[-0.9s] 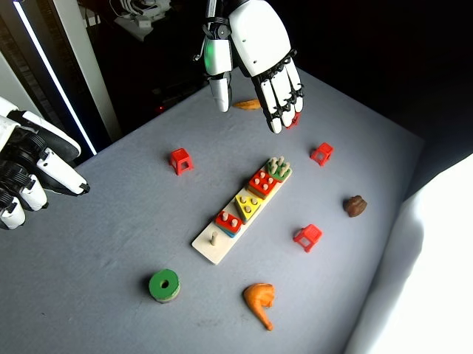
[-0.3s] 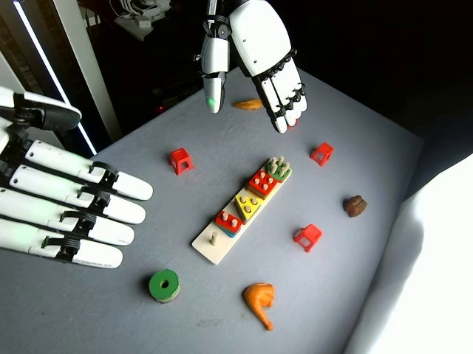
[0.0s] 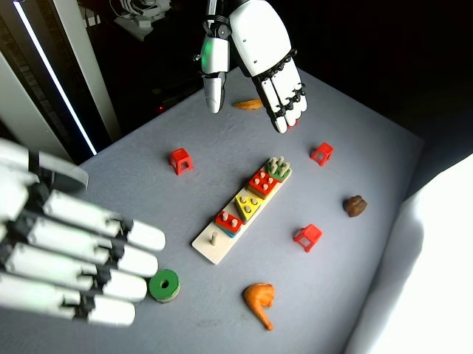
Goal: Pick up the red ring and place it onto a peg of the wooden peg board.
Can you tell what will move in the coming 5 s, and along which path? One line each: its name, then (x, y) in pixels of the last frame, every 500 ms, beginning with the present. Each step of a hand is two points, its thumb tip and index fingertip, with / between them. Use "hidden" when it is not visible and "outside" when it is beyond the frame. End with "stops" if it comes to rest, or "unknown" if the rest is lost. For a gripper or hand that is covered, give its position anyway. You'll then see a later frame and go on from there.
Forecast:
left robot hand: (86, 181)/(164, 241) (111, 258)/(200, 280) (140, 271)/(205, 289) (146, 277)/(201, 288) (148, 280)/(185, 293) (148, 277)/(178, 286) (178, 260)/(211, 268) (197, 246)/(232, 254) (199, 238)/(232, 245) (201, 229)/(233, 236) (196, 225)/(248, 245)

